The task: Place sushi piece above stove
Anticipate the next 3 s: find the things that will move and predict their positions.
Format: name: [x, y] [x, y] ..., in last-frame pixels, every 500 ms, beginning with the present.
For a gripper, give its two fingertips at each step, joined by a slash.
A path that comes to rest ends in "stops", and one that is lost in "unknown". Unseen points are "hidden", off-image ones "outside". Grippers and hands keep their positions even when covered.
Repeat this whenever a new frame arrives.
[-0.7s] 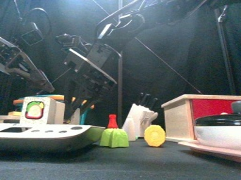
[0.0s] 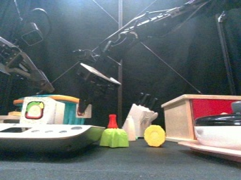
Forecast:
white toy sushi piece: [84, 111] [91, 121] hidden hidden hidden hidden hidden
right gripper: [80, 113]/[85, 112] [88, 124]/[93, 122] [92, 133]/[98, 131] [92, 135]/[99, 132] [91, 135]/[99, 132] [89, 135]/[102, 132] [86, 136]/[105, 132]

